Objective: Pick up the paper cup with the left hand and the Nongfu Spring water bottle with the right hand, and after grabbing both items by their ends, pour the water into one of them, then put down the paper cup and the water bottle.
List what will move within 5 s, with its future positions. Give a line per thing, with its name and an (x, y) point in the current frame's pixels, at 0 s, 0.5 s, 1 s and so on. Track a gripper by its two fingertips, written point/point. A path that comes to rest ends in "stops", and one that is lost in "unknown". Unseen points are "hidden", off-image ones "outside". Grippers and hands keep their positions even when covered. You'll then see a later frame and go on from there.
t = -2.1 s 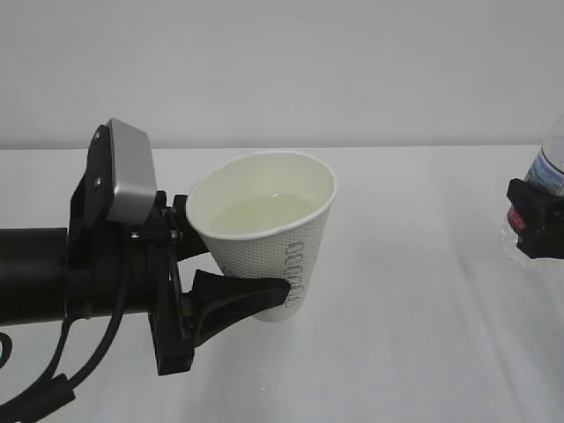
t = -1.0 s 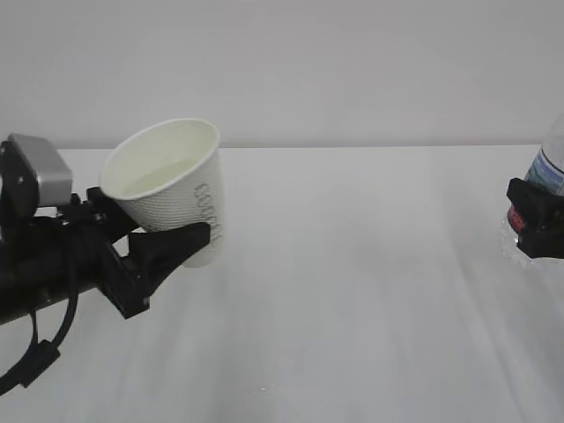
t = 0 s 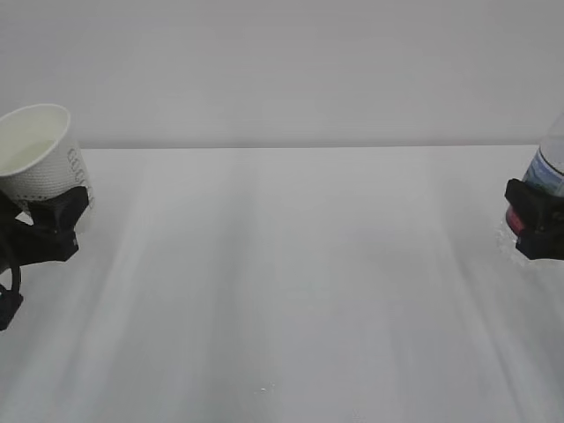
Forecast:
white paper cup: (42, 163) (46, 190) (46, 197) (60, 197) (64, 193) (66, 190) (68, 188) (70, 194) (71, 200) stops
robot's left gripper: (36, 188)/(78, 192) (40, 218)/(82, 221) (40, 224)/(81, 225) (55, 225)/(95, 226) (71, 214)/(109, 215) (59, 210)/(96, 208) (61, 210)/(98, 208) (61, 210)/(98, 208) (52, 206)/(105, 203) (44, 233)/(97, 231) (31, 240)/(85, 240)
robot's right gripper: (515, 194)/(553, 184) (514, 194)/(552, 184) (513, 194)/(552, 184) (513, 194)/(551, 184) (513, 194)/(551, 185) (512, 195)/(550, 185) (512, 195)/(550, 185) (508, 196)/(546, 185) (507, 196)/(545, 186) (507, 196)/(545, 186) (505, 201)/(543, 191)

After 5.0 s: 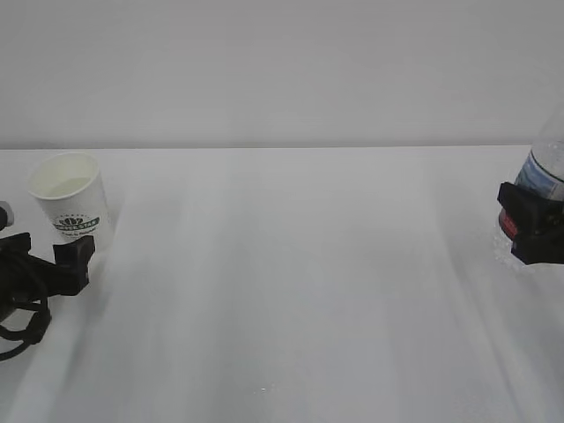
clear water bottle with red label: (546, 186) (537, 198) (522, 176) (510, 168) (503, 176) (498, 182) stops
robot's left gripper: (32, 240)/(86, 241) (3, 224)/(58, 226) (20, 234)/(71, 241) (22, 234)/(73, 242) (25, 234)/(75, 243) (26, 235)/(75, 243) (12, 235)/(63, 240) outside/(48, 244) outside/(14, 196) outside outside
robot's right gripper: (506, 198)/(544, 188) (491, 218)/(526, 209) (477, 192)/(510, 184) (468, 190)/(503, 181) (456, 192)/(501, 178) (461, 208)/(507, 196) (465, 237)/(511, 227) (488, 223)/(537, 212) (503, 194)/(554, 182) (525, 164)/outside (537, 150)/outside

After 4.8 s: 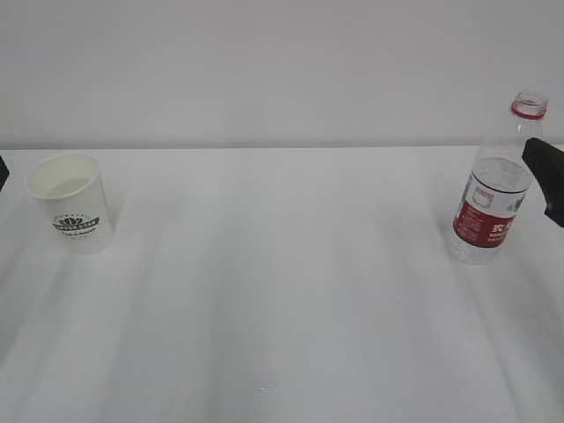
robot's right gripper: (532, 156)/outside (547, 145)/outside outside outside outside outside outside outside outside outside outside

